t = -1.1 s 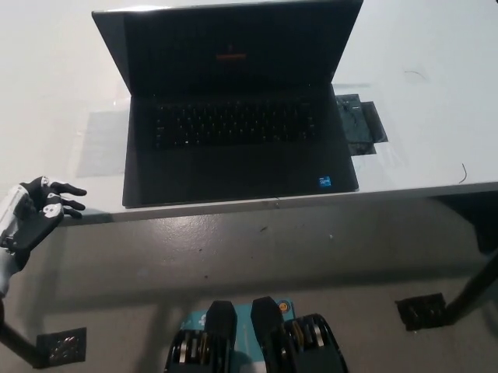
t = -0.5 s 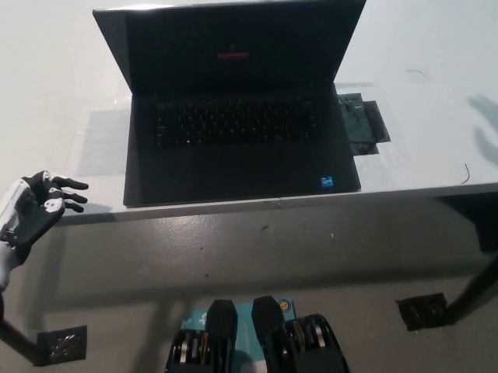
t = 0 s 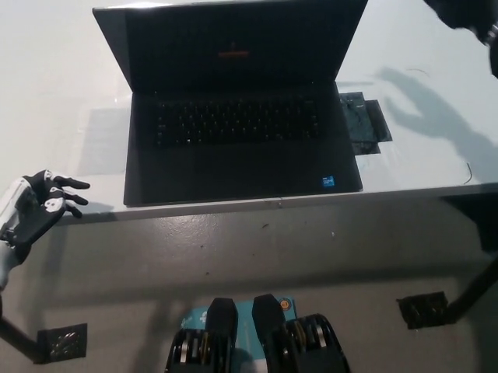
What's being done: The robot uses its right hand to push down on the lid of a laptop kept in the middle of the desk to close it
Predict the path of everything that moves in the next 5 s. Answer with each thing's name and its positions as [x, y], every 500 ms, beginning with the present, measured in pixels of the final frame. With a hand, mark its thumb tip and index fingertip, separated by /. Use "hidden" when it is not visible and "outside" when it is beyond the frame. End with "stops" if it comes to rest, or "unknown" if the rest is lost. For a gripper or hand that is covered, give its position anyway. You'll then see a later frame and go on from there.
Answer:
grey laptop: [233, 103] [233, 103] [233, 103] [233, 103] [237, 123] [237, 143] stops
left robot hand: [83, 211]/[89, 186] [83, 211]/[89, 186] [86, 208]/[91, 183] [91, 204]/[97, 179] [90, 193]/[96, 166] [87, 193]/[94, 165] [87, 192]/[94, 164] [87, 189]/[93, 161] [85, 190]/[91, 163] [83, 193]/[90, 170] [82, 195]/[89, 173]
right robot hand: outside outside outside [275, 2]/[279, 0] [298, 42]/[299, 26] [319, 126]/[310, 101] [320, 173]/[313, 152] [337, 157]/[331, 135] [413, 150]/[410, 131] [490, 175]/[491, 162] [496, 175]/[496, 166]

